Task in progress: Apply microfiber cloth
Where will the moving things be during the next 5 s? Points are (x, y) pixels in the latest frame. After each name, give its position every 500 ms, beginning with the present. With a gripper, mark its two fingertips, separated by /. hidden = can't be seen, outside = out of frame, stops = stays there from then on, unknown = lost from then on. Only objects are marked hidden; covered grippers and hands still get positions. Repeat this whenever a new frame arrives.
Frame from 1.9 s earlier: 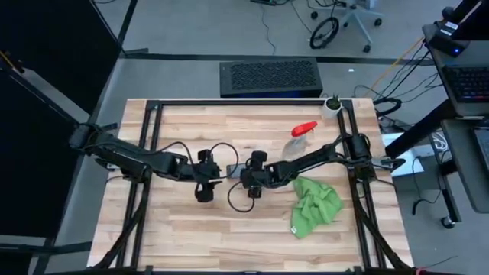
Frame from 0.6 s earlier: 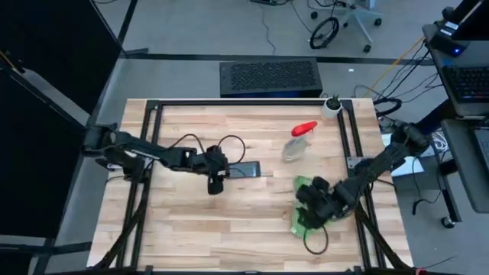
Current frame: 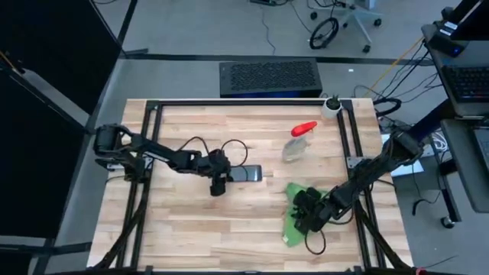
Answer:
black smartphone: (245, 173) (245, 180) hidden (244, 181) hidden (245, 186) (246, 186) hidden hidden (246, 186) (247, 189)
green microfiber cloth: (304, 212) (274, 195) (259, 184) (264, 184) (262, 183) (261, 181) (260, 184) (259, 187) (276, 189) (267, 190) (267, 185)
left gripper: (233, 180)/(231, 167) (234, 186)/(233, 172) (233, 186)/(233, 172) (232, 186)/(232, 173) (231, 186)/(231, 173) (235, 188)/(234, 175) (238, 192)/(238, 180) stops
right gripper: (294, 210)/(296, 206) (256, 189)/(257, 186) (237, 181)/(238, 178) (241, 184)/(241, 181) (243, 181)/(243, 178) (249, 175)/(250, 172) (244, 179)/(245, 176) (245, 184)/(245, 181) (256, 189)/(256, 185) (245, 185)/(246, 182) (244, 180)/(244, 177)

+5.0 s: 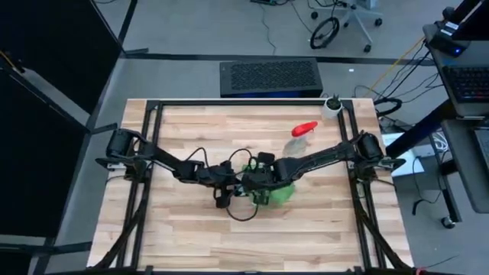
green microfiber cloth: (267, 185) (273, 189) (266, 189) (265, 188) (257, 187) (261, 185) (263, 184) (263, 186) (264, 183) (258, 180) (272, 181)
right gripper: (244, 180)/(244, 177) (254, 186)/(255, 183) (245, 182)/(246, 179) (244, 181)/(244, 178) (235, 180)/(236, 177) (240, 180)/(241, 177) (242, 180)/(242, 177) (242, 181)/(243, 178) (247, 178)/(248, 175) (244, 177)/(245, 174) (257, 184)/(258, 181)

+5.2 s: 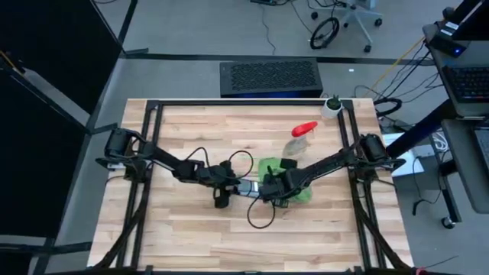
green microfiber cloth: (282, 182) (256, 189) (275, 188) (278, 188) (277, 186) (275, 181) (274, 181) (274, 181) (274, 183) (279, 184) (283, 185)
left gripper: (240, 193)/(240, 181) (239, 193)/(240, 181) (240, 192)/(240, 181) (240, 186)/(239, 174) (238, 185)/(237, 174) (240, 196)/(242, 186) (244, 187)/(246, 177) (249, 192)/(251, 179) (251, 193)/(252, 183) (251, 192)/(253, 181) (251, 191)/(254, 179)
right gripper: (264, 186)/(265, 183) (243, 190)/(244, 187) (267, 193)/(268, 190) (274, 190)/(276, 187) (271, 191)/(273, 188) (267, 186)/(269, 183) (266, 187)/(268, 184) (265, 186)/(266, 183) (268, 186)/(270, 183) (272, 188)/(274, 185) (276, 191)/(278, 188)

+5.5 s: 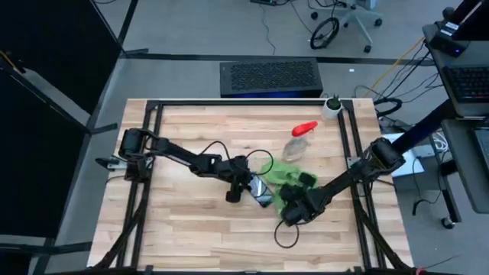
black smartphone: (258, 190) (258, 190) (259, 191) (259, 191) (259, 191) (258, 191) (255, 187) (251, 183) stops
green microfiber cloth: (287, 186) (283, 184) (286, 188) (288, 191) (288, 192) (289, 193) (292, 192) (295, 191) (302, 196) (305, 198) (307, 199)
left gripper: (251, 189)/(255, 176) (251, 189)/(255, 176) (252, 190)/(256, 177) (250, 189)/(254, 176) (248, 187)/(252, 175) (246, 186)/(249, 173) (244, 186)/(247, 173) (243, 186)/(245, 173) (242, 186)/(244, 172) (241, 186)/(243, 172) (240, 179)/(241, 167)
right gripper: (280, 194)/(282, 191) (264, 196)/(265, 193) (269, 204)/(271, 201) (273, 205)/(274, 202) (274, 204)/(276, 201) (276, 203)/(277, 200) (284, 197)/(286, 194) (292, 192)/(294, 189) (303, 194)/(305, 189) (303, 202)/(308, 193) (297, 197)/(301, 187)

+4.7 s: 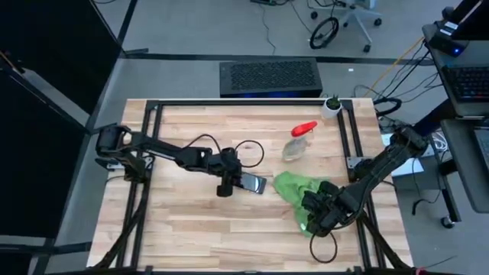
left gripper: (241, 186)/(243, 172) (239, 175)/(240, 163) (238, 165)/(238, 157) (238, 156)/(238, 155) (238, 155)/(238, 153) (237, 155)/(237, 153) (235, 161)/(235, 160) (221, 163)/(221, 162) (206, 166)/(206, 164) (197, 165)/(197, 164) (194, 163)/(194, 161)
right gripper: (303, 205)/(309, 195) (293, 192)/(296, 182) (288, 179)/(290, 171) (293, 167)/(293, 165) (298, 167)/(298, 165) (306, 163)/(306, 162) stops

